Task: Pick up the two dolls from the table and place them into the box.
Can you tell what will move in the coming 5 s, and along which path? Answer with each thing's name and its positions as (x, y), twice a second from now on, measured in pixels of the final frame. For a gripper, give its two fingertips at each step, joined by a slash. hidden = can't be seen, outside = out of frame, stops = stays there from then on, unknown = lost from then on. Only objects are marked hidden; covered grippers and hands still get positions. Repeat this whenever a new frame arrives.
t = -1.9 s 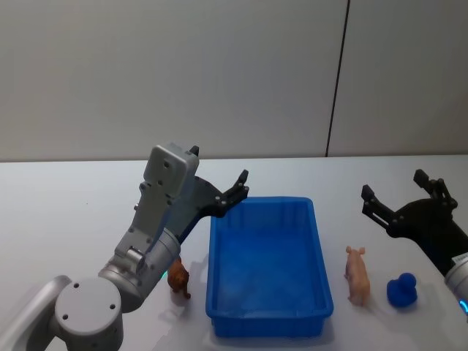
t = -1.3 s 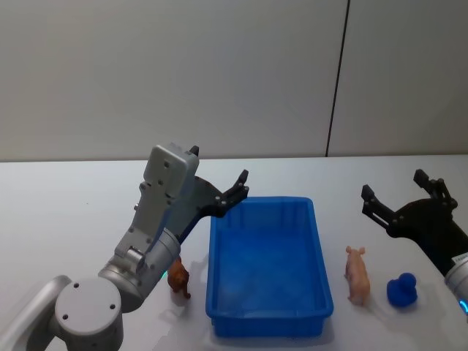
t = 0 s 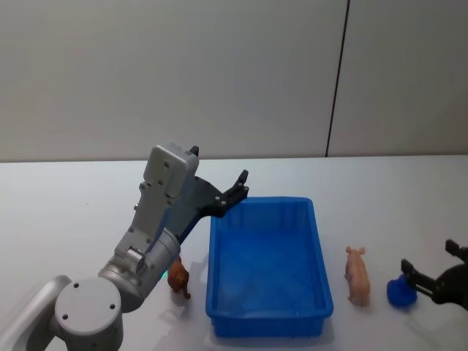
blue rubber duck: (402, 290) (402, 290) (402, 289) (399, 280) (396, 272) (379, 232) (337, 214) (304, 228) (254, 276) (242, 293) (243, 293)
robot's right gripper: (404, 265)/(446, 246) (397, 289)/(435, 269) (386, 299)/(422, 281) (385, 297)/(407, 287) (385, 282)/(402, 274) (373, 237)/(387, 228) (331, 216)/(342, 207) (292, 240)/(302, 230) (272, 251)/(297, 228) (280, 246)/(310, 218) (317, 253)/(350, 230)

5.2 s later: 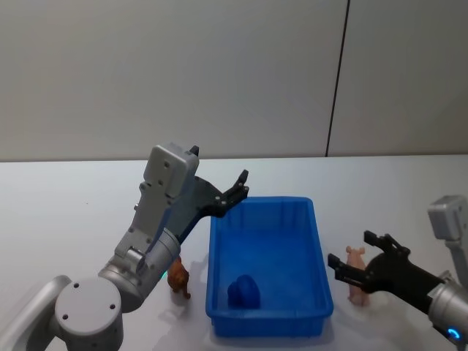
pink toy pig: (357, 276) (357, 276) (357, 276) (356, 273) (356, 256) (357, 232) (327, 216) (273, 262) (258, 265) stops
robot's left gripper: (196, 148)/(243, 171) (196, 148)/(243, 171) (196, 148)/(243, 171) (196, 148)/(243, 171) (196, 148)/(243, 171) (196, 148)/(243, 171) (196, 148)/(243, 171) (196, 148)/(243, 171) (196, 148)/(243, 171) (196, 148)/(243, 172) (177, 160)/(225, 181)
robot's right gripper: (330, 261)/(364, 238) (344, 278)/(378, 256) (340, 288)/(374, 267) (345, 286)/(368, 274) (353, 279)/(366, 272) (354, 249)/(368, 240) (325, 225)/(339, 214) (294, 232)/(314, 216) (295, 231)/(329, 203) (326, 233)/(362, 205) (339, 235)/(375, 207)

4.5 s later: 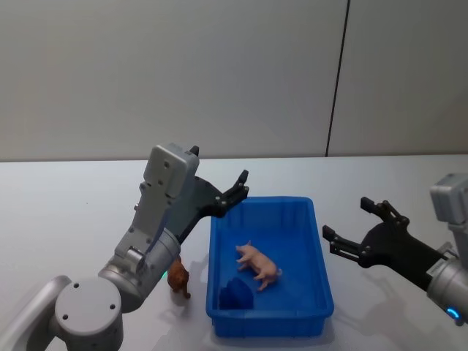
brown toy lion: (178, 273) (178, 273) (178, 273) (178, 273) (178, 273) (178, 273) (178, 273) (177, 273) (176, 270) (175, 268) (171, 227)
robot's left gripper: (196, 148)/(243, 172) (177, 160)/(225, 181) (152, 197)/(201, 215) (146, 228)/(193, 246) (148, 249)/(194, 268) (144, 259)/(189, 278) (153, 256)/(196, 278) (158, 258)/(199, 279) (167, 262)/(191, 275) (168, 262)/(186, 272) (163, 221)/(182, 232)
robot's right gripper: (326, 233)/(362, 205) (339, 235)/(375, 207) (343, 236)/(379, 208) stops

